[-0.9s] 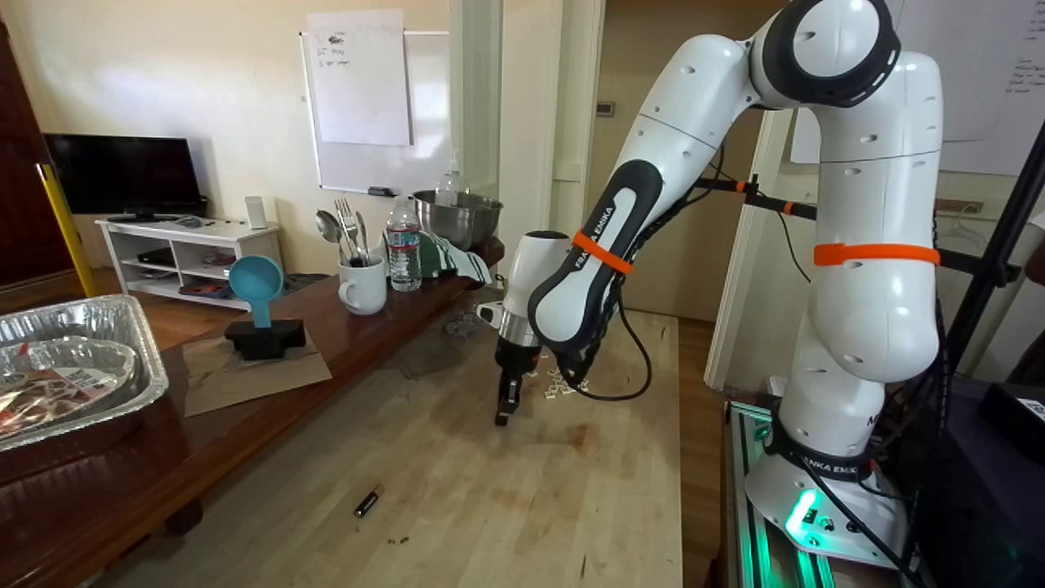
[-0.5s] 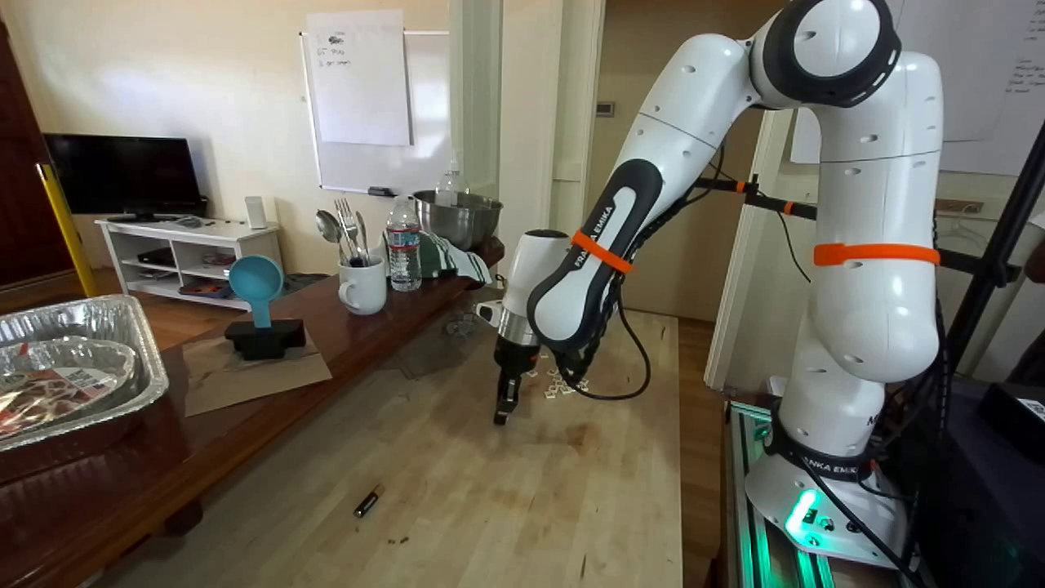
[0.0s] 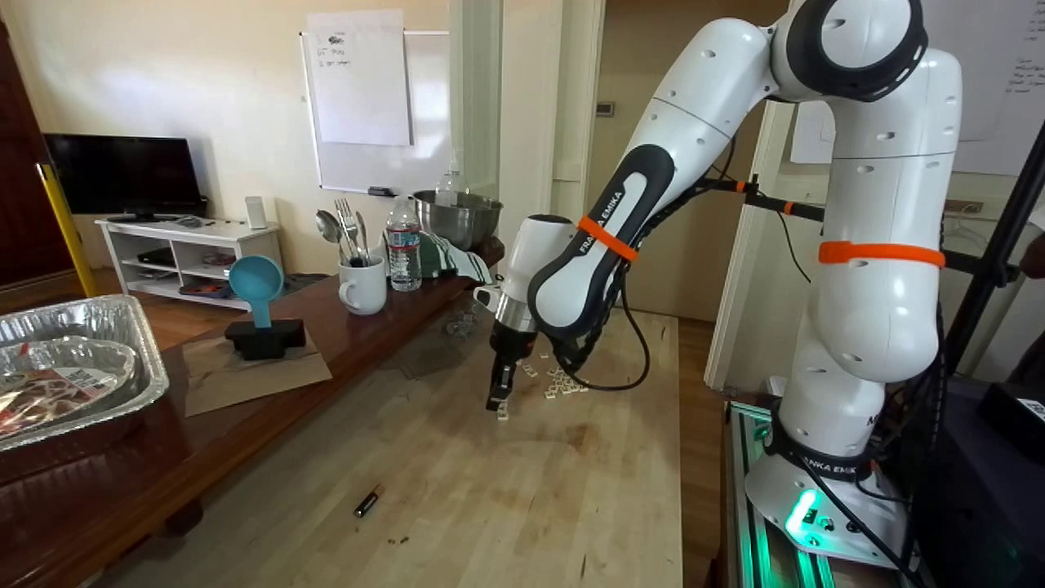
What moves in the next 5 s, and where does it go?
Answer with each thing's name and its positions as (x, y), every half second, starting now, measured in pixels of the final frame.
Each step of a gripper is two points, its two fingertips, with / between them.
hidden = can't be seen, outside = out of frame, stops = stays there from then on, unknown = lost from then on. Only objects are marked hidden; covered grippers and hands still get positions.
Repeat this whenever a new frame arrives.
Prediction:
small cream letter tile: (527, 369) (527, 369) (527, 369) (527, 369) (527, 369) (527, 369) (524, 369) (518, 374) (511, 377) stops
gripper: (492, 409)/(492, 409) (517, 367)/(517, 367) (536, 350)/(536, 350) (535, 351)/(535, 351) (528, 354)/(528, 355) (522, 363)/(522, 363) (520, 364)/(520, 364) (513, 367)/(513, 367) (508, 371)/(507, 372) stops

